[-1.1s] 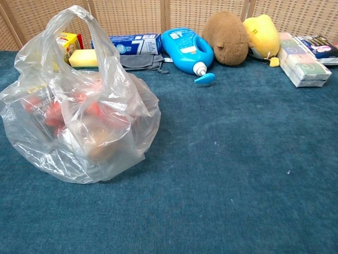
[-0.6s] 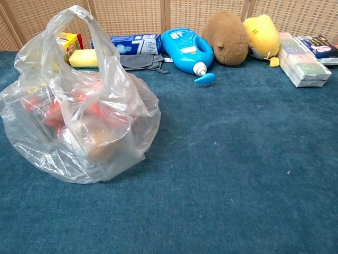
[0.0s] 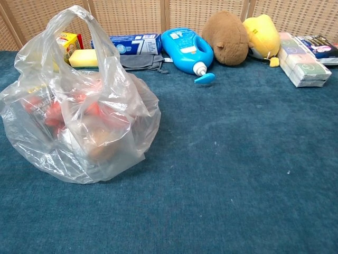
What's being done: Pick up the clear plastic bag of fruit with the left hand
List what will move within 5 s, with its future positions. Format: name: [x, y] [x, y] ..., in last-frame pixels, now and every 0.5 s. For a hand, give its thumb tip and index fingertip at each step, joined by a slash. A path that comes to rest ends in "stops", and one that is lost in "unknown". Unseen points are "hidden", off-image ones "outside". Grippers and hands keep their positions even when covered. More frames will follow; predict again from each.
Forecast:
left robot hand: outside outside [0, 3]/[38, 41] [0, 0]/[57, 28] [0, 0]/[65, 30] [0, 0]/[79, 32] [5, 0]/[80, 32] [3, 0]/[75, 27] [28, 0]/[95, 25] [36, 0]/[99, 25] [44, 0]/[101, 25]

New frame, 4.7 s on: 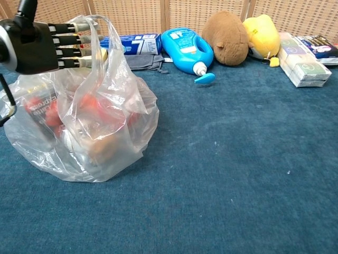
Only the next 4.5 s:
clear plastic bag of fruit: [82, 112] [82, 111] [83, 110] [82, 107] [81, 105] [79, 104] [77, 103] [75, 92] [79, 76] [112, 63]
left robot hand: [36, 0]/[97, 25] [49, 0]/[104, 25] [56, 0]/[110, 23] [41, 0]/[108, 10] [32, 0]/[95, 0] [22, 0]/[76, 0] [17, 0]/[65, 0] outside outside outside

